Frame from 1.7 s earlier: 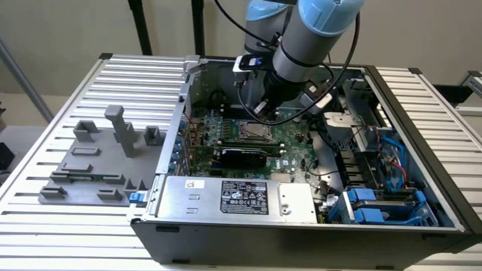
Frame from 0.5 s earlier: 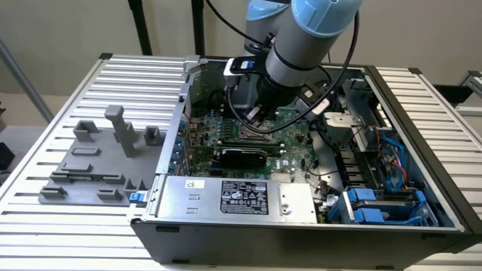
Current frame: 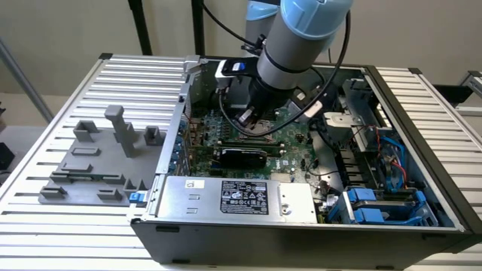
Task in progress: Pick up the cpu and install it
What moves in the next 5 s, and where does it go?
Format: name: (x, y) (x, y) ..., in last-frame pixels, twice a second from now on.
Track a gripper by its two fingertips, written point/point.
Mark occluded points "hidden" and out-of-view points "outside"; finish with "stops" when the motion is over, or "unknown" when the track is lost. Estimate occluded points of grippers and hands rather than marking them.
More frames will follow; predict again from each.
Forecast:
gripper: (251, 126)/(251, 126) (246, 128)/(246, 127) (243, 130)/(244, 129) (242, 132)/(242, 132) (241, 133)/(241, 133) (240, 133)/(240, 133) (240, 133)/(240, 132) (239, 133)/(240, 133) stops

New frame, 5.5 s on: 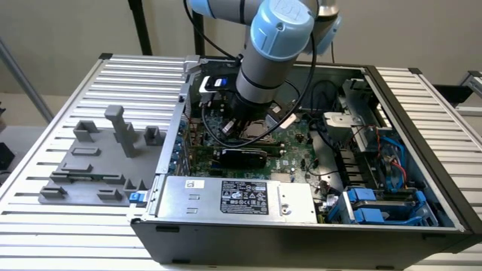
gripper: (236, 137)/(237, 136) (236, 137)/(236, 137) (236, 138)/(236, 138) (236, 138)/(236, 138) (236, 138)/(236, 138) (236, 137)/(236, 137) (236, 133)/(236, 133) (238, 130)/(238, 130) (241, 127)/(241, 127) stops

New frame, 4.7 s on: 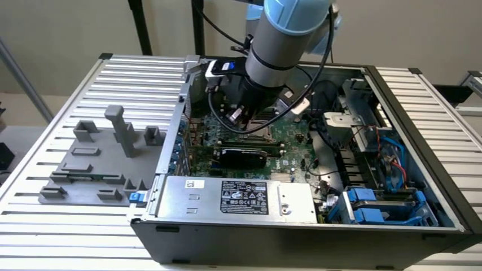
gripper: (243, 128)/(243, 127) (243, 130)/(243, 130) (242, 132)/(242, 132) (238, 135)/(238, 135) stops

